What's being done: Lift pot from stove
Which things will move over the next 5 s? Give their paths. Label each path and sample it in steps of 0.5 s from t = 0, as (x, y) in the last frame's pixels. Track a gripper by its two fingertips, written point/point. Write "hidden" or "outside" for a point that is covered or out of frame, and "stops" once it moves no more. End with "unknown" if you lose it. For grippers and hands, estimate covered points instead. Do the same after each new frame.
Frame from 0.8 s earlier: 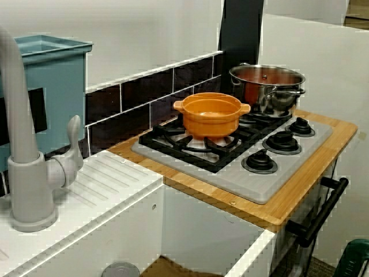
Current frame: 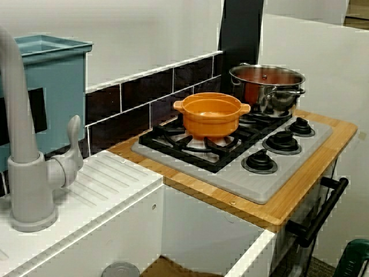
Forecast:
black robot gripper: outside (165, 1)/(204, 11) (171, 19)/(207, 32) (176, 42)/(209, 58) (173, 64)/(202, 85) (180, 86)/(206, 107) (186, 90)/(211, 111) (190, 90)/(213, 112) (194, 90)/(216, 112) (197, 93)/(218, 114) (197, 102)/(218, 123)

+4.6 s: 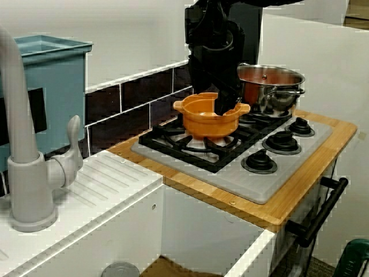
orange pot: (212, 115) (210, 115) (208, 114) (207, 114) (206, 113) (205, 112) (204, 111) (192, 106) (181, 100) (173, 89) (167, 73)
black robot gripper: (197, 93)/(219, 115) (197, 104)/(218, 125) (196, 114)/(218, 136) (196, 123)/(217, 144) (198, 125)/(216, 143) (201, 126)/(215, 142) (203, 128)/(213, 141) (197, 123)/(207, 134) (191, 118)/(200, 127) (187, 107)/(195, 115) (183, 92)/(191, 99)

